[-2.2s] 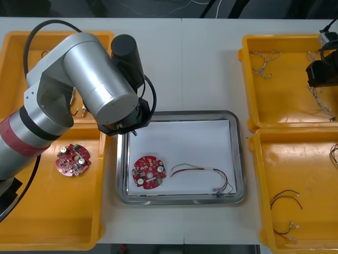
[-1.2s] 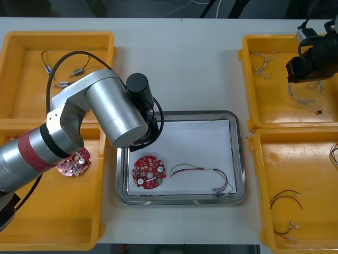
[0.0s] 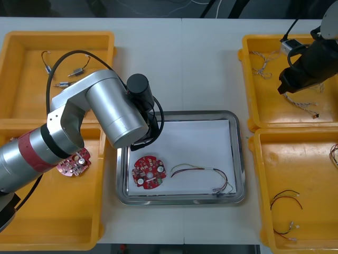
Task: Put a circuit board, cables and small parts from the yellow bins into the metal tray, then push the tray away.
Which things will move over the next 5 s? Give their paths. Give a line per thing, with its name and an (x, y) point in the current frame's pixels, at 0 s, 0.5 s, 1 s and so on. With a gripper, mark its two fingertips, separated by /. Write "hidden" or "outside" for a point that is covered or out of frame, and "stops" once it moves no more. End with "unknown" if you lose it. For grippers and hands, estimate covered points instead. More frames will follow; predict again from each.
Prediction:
white twisted cable with black connector: (297, 98) (297, 98) (297, 98) (297, 98) (295, 100) (300, 98) (309, 94) (304, 75) (265, 76) (232, 90) (209, 111)
left gripper: (132, 139)/(146, 131) (126, 137)/(143, 130) (117, 130)/(135, 123) (95, 119)/(114, 111) (73, 109)/(94, 103) (64, 99)/(85, 95) (62, 90)/(82, 87) (58, 88)/(78, 85) (62, 89)/(82, 85) (67, 93)/(86, 89) (71, 98)/(89, 95)
right gripper: (279, 92)/(292, 91) (278, 91)/(290, 91) (280, 96)/(292, 98) (279, 102)/(290, 104) (282, 103)/(288, 106) (291, 99)/(294, 101) (302, 91)/(305, 93) (296, 72)/(299, 75) (260, 77)/(264, 79) (229, 94)/(233, 97) (206, 118)/(209, 121)

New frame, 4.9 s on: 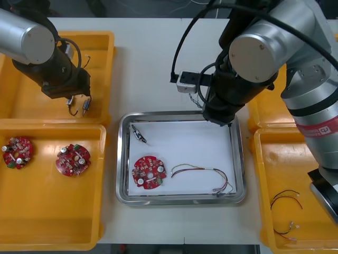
small silver solenoid with black lead: (86, 104) (86, 104) (86, 104) (86, 104) (86, 104) (86, 104) (86, 104) (86, 103) (85, 99) (86, 94) (108, 99)
white twisted cable with black connector: (209, 108) (206, 121) (203, 134) stops
left gripper: (70, 97)/(88, 94) (74, 100)/(91, 97) (79, 102)/(95, 100) (80, 103)/(96, 101) (81, 104)/(96, 101) (82, 104)/(93, 102) (82, 104)/(89, 103) (82, 103)/(89, 102) (81, 99)/(88, 98) (83, 94)/(89, 93) (104, 99)/(111, 98)
right gripper: (206, 116)/(210, 119) (203, 129)/(206, 131) (199, 141)/(202, 144) (196, 140)/(204, 145) (198, 135)/(210, 143) (218, 117)/(231, 124) (237, 98)/(253, 105) (273, 91)/(289, 97) (303, 113)/(318, 119) (319, 136)/(335, 142) (321, 137)/(336, 143)

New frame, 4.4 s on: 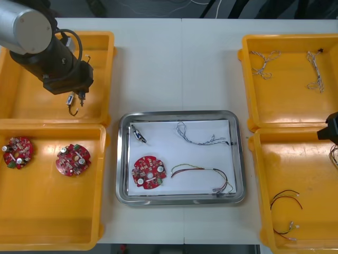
small silver solenoid with black lead: (82, 93) (104, 98) (125, 103) (146, 119) (157, 135) (159, 137) stops
left gripper: (78, 93)/(85, 92) (100, 98)/(107, 97) (122, 104)/(129, 103) (142, 120)/(149, 119) (154, 136)/(161, 134) (155, 139)/(162, 136) (153, 140)/(163, 136) (150, 139)/(165, 133) (137, 131)/(155, 124) (106, 116)/(126, 109) (52, 104)/(77, 98)
right gripper: (319, 136)/(334, 142) (321, 137)/(336, 143) (323, 137)/(337, 143) (324, 138)/(337, 144) (325, 141)/(337, 147) (325, 142)/(337, 148) (325, 142)/(337, 148) (325, 142)/(337, 148) (322, 141)/(337, 147) (313, 140)/(329, 147) (283, 146)/(299, 154)

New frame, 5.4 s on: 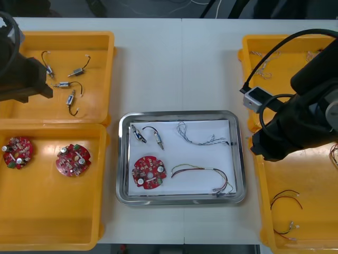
small silver solenoid with black lead: (138, 134) (138, 134) (138, 134) (138, 134) (138, 134) (138, 134) (138, 134) (138, 134) (138, 134) (145, 129) (146, 120)
small silver solenoid with black lead: (157, 138) (157, 138) (157, 138) (157, 138) (157, 138) (157, 138) (157, 138) (157, 138) (157, 138) (162, 133) (162, 123)
white twisted cable with black connector: (202, 135) (202, 135) (202, 135) (202, 135) (202, 135) (202, 135) (202, 136) (202, 136) (202, 136) (207, 135) (207, 127)
metal tray lined with white paper: (181, 158) (181, 158) (181, 158) (181, 158) (181, 158) (181, 158) (181, 158) (181, 158) (181, 158) (183, 155) (183, 145)
round red circuit board: (149, 172) (149, 172) (149, 172) (149, 172) (149, 172) (149, 172) (149, 173) (149, 173) (149, 173) (151, 167) (152, 157)
multicoloured wire harness: (203, 177) (203, 177) (203, 177) hidden hidden (203, 177) (203, 177) (203, 177) (203, 177) (205, 177) (204, 168)
left gripper: (24, 101)/(50, 95) (3, 137)/(30, 131) (0, 156)/(17, 150) (0, 155)/(15, 149) stops
right gripper: (252, 150)/(267, 158) (224, 158)/(238, 167) (194, 179)/(208, 187) (174, 198)/(189, 204) (174, 202)/(188, 206) (174, 204)/(187, 208) (174, 207)/(188, 210) (174, 207)/(188, 209) (173, 205)/(187, 207) (172, 199)/(186, 201) (172, 189)/(186, 190)

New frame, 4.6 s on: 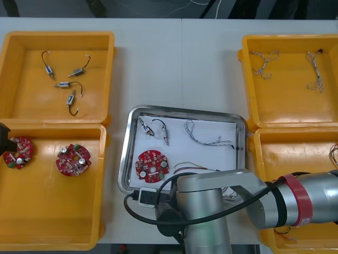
small silver solenoid with black lead: (146, 128) (145, 118) (144, 108) (143, 99) (140, 93) (138, 87) (136, 80) (138, 71) (139, 63) (140, 56) (143, 52)
small silver solenoid with black lead: (163, 131) (162, 121) (161, 111) (160, 101) (157, 94) (155, 88) (153, 80) (155, 71) (155, 63) (157, 56) (159, 52)
white twisted cable with black connector: (209, 135) (207, 125) (205, 114) (203, 104) (200, 96) (198, 88) (196, 80) (197, 72) (196, 62) (197, 55) (199, 52)
metal tray lined with white paper: (184, 154) (183, 143) (182, 132) (181, 121) (179, 113) (177, 104) (176, 95) (177, 86) (178, 77) (180, 70) (181, 66)
round red circuit board: (152, 166) (152, 155) (151, 144) (150, 134) (148, 127) (147, 119) (146, 111) (148, 102) (149, 93) (151, 86) (153, 81)
multicoloured wire harness: (205, 177) (204, 165) (203, 153) (201, 142) (200, 133) (198, 124) (197, 116) (199, 106) (199, 96) (201, 88) (202, 84)
right gripper: (172, 198)/(186, 200) (172, 186)/(186, 188) (171, 174)/(185, 176) (171, 163)/(185, 164) (169, 153)/(183, 154) (168, 143)/(182, 144) (167, 133)/(181, 133) (169, 123)/(182, 123) (170, 114)/(184, 113) (171, 105)/(185, 105) (172, 101)/(186, 101)

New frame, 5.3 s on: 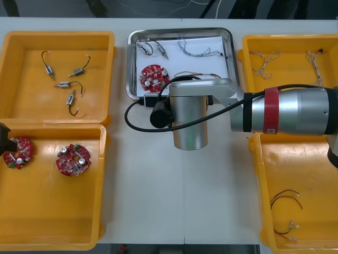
right gripper: (172, 98)/(186, 98) (172, 98)/(186, 98) (167, 102)/(181, 102) (167, 113)/(182, 115) (187, 121)/(203, 126) (217, 123)/(233, 132) (272, 120)/(288, 130) (310, 133)/(324, 142) (325, 144)/(337, 153) (325, 148)/(337, 157) (325, 149)/(337, 158)

